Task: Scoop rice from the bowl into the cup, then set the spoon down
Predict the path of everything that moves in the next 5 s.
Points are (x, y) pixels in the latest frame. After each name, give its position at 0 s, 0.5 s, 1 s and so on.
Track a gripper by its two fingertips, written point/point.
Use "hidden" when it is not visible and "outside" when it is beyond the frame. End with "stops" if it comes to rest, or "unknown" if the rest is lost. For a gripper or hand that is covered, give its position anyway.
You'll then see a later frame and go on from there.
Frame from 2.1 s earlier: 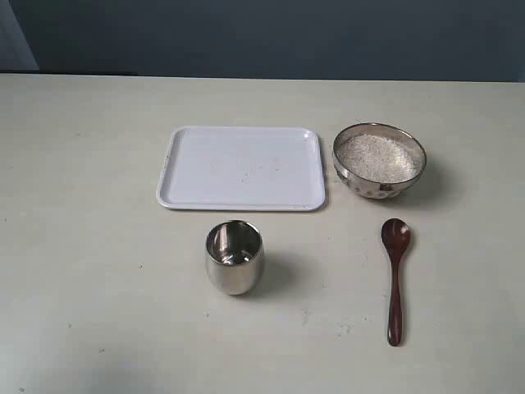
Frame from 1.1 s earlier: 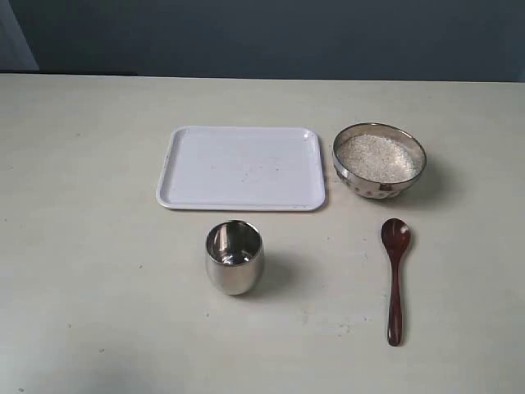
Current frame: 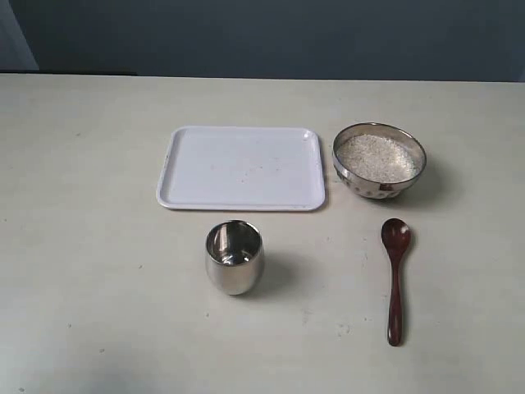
dark red wooden spoon: (395, 277) (395, 277) (395, 277) (395, 277) (395, 277) (395, 277) (395, 277) (396, 279) (402, 286) (440, 171) (436, 153)
robot's right gripper: outside (444, 268)/(444, 268) (388, 293)/(388, 293) (368, 298)/(406, 301) (367, 295)/(405, 298) (370, 298)/(408, 301) (371, 307)/(409, 308) (368, 307)/(405, 309) (402, 310)/(414, 305) (459, 192)/(468, 180) (459, 178)/(468, 168)

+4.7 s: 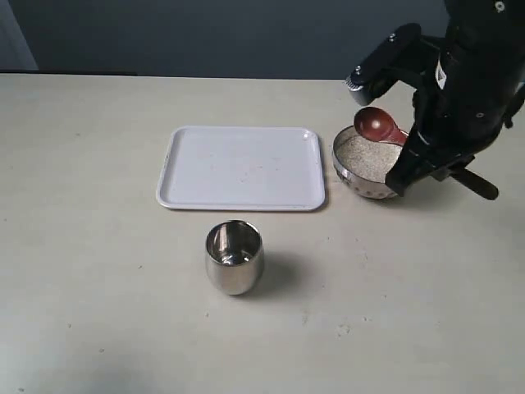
dark red wooden spoon: (422, 150) (445, 154) (433, 144) (410, 143) (403, 150) (400, 154) (398, 159) (396, 163) (394, 166) stops
robot's right gripper: (436, 175)/(446, 165) (464, 179)/(472, 169) (452, 161)/(458, 150) (429, 165)/(434, 155) (417, 165)/(421, 155) (427, 164)/(432, 154) (417, 176)/(421, 165) (411, 180)/(415, 170) (410, 187)/(415, 177) (408, 184)/(413, 174) (408, 176)/(413, 166)

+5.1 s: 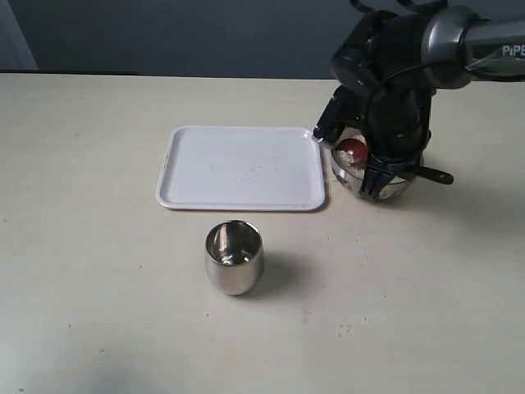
dark red wooden spoon: (391, 163) (399, 167) (397, 163) (399, 165) (399, 151) (374, 149) (315, 180) (294, 222) (301, 233) (295, 226) (290, 224)
robot's right gripper: (407, 180)/(412, 170) (414, 186)/(420, 177) (412, 187)/(419, 179) (407, 185)/(415, 179) (405, 170)/(415, 164) (375, 171)/(385, 167) (319, 203)/(328, 196) (294, 241)/(301, 230) (322, 257)/(327, 244) (309, 236)/(313, 222) (319, 242)/(322, 227)

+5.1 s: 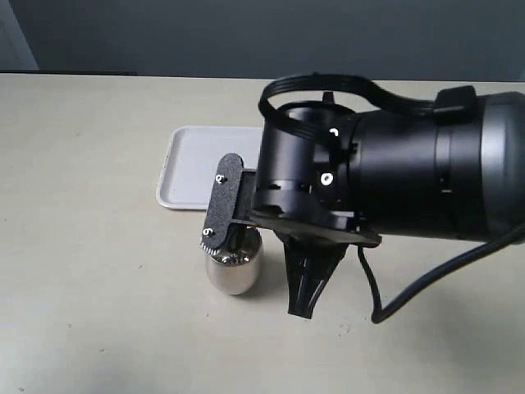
dark red wooden spoon: (289, 223) (287, 222) (287, 222) (287, 222) (287, 222) (287, 222) (277, 191) (261, 141) (269, 140) (290, 159) (295, 189)
robot's right gripper: (320, 240)/(323, 225) (316, 230)/(318, 216) (317, 227)/(319, 213) (314, 225)/(316, 210) (313, 228)/(316, 213) (304, 237)/(308, 222) (281, 225)/(285, 211) (281, 145)/(288, 135) (264, 168)/(270, 159) (318, 167)/(325, 157) (312, 241)/(315, 226)

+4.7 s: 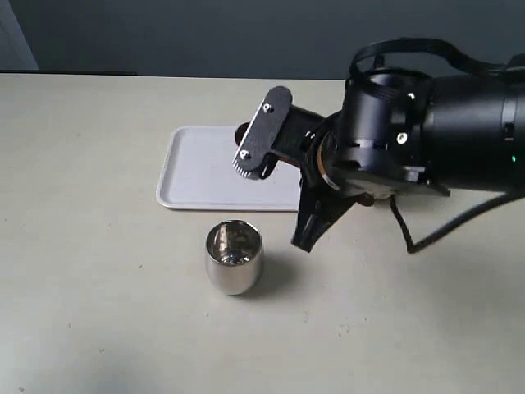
dark red wooden spoon: (299, 167) (293, 204) (285, 217) (278, 220) (282, 222) (282, 195) (278, 149) (273, 103) (284, 129) (285, 156) (276, 165)
robot's right gripper: (320, 188)/(326, 175) (319, 239)/(321, 225) (318, 232)/(319, 218) (309, 225)/(309, 210) (314, 232)/(316, 218) (315, 226)/(317, 212) (313, 137)/(320, 125) (285, 125)/(292, 116) (295, 151)/(303, 143) (288, 160)/(310, 140) (389, 74)/(389, 74)

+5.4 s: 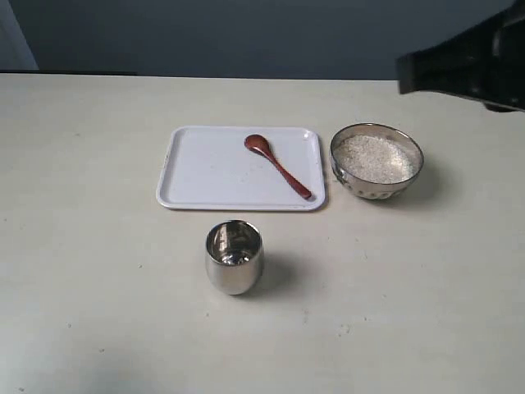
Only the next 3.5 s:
robot's right gripper: (476, 78)/(476, 78) outside outside outside stops

